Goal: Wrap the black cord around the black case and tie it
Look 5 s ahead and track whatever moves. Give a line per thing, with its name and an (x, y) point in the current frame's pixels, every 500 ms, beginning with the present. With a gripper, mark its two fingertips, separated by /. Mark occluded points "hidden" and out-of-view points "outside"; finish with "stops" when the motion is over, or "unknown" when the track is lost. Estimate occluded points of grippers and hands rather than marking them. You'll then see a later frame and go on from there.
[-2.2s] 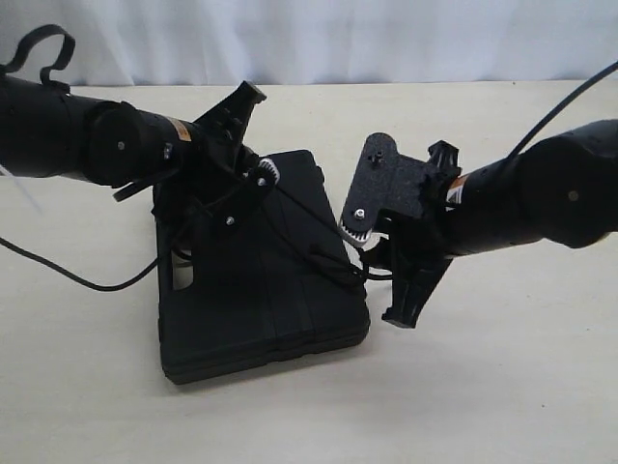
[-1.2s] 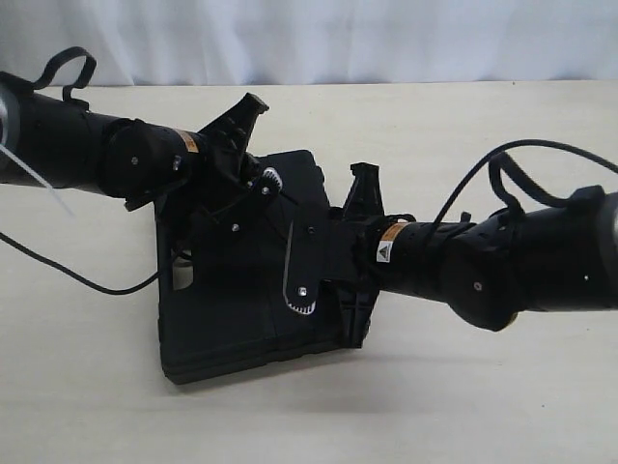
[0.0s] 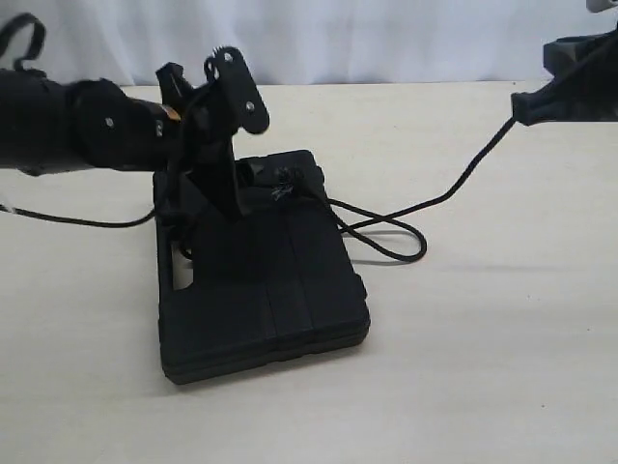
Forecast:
black plastic case: (257, 267) (257, 267) (257, 267) (227, 249) (183, 229) (140, 213) (140, 213) (140, 213) (141, 212) (162, 208) (186, 206)
black cord: (363, 210) (372, 212) (372, 212) (375, 214) (348, 214) (309, 213) (309, 213) (309, 212) (311, 213) (335, 214) (361, 213)
robot's left gripper: (237, 123)/(261, 171) (123, 216)/(155, 226) (149, 268)/(180, 270) (169, 229)/(182, 230) (87, 175)/(104, 174) (83, 168)/(100, 167) (83, 168)/(100, 167) (83, 168)/(100, 167) (83, 166)/(100, 165) (91, 159)/(108, 158) (116, 168)/(131, 165)
robot's right gripper: (550, 54)/(555, 53) (596, 88)/(601, 87) (596, 89)/(601, 88) outside outside (385, 219)/(402, 196) (349, 214)/(355, 199) (338, 224)/(348, 199) (345, 225)/(347, 221) (403, 223)/(405, 219) (463, 226)/(467, 223)

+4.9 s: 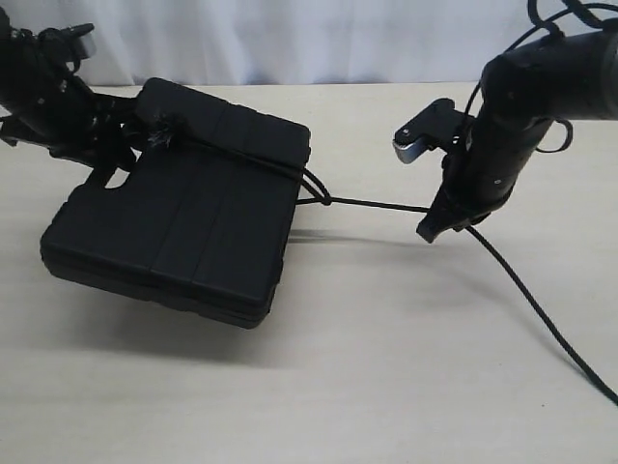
black plastic case: (183, 205) (201, 215) (217, 228) (227, 230) (233, 231) (233, 231) (233, 231) (240, 229) (256, 224) (263, 224) (269, 224)
black cord: (359, 214) (370, 213) (382, 215) (388, 215) (391, 219) (390, 220) (388, 221) (395, 222) (409, 222) (416, 223) (423, 224)
robot's left gripper: (112, 165)/(128, 163) (117, 181)/(132, 178) (153, 202)/(167, 202) (153, 170)/(187, 174) (140, 178)/(174, 185) (144, 173)/(178, 179) (144, 176)/(178, 182) (169, 204)/(184, 205) (187, 203)/(199, 201) (208, 203)/(219, 200) (193, 136)/(206, 134)
robot's right gripper: (460, 226)/(463, 223) (451, 202)/(455, 200) (462, 192)/(465, 189) (473, 201)/(477, 198) (487, 250)/(503, 233) (398, 209)/(413, 184) (381, 216)/(387, 205) (384, 213)/(386, 210) (430, 213)/(432, 210) (437, 208)/(441, 206) (449, 196)/(480, 188)

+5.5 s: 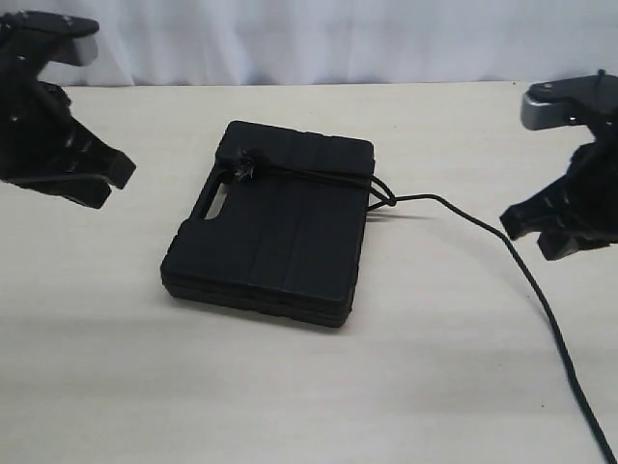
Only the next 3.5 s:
robot's left gripper: (99, 199)/(99, 199) outside outside outside outside stops
robot's right gripper: (549, 248)/(554, 247) outside outside outside outside outside stops

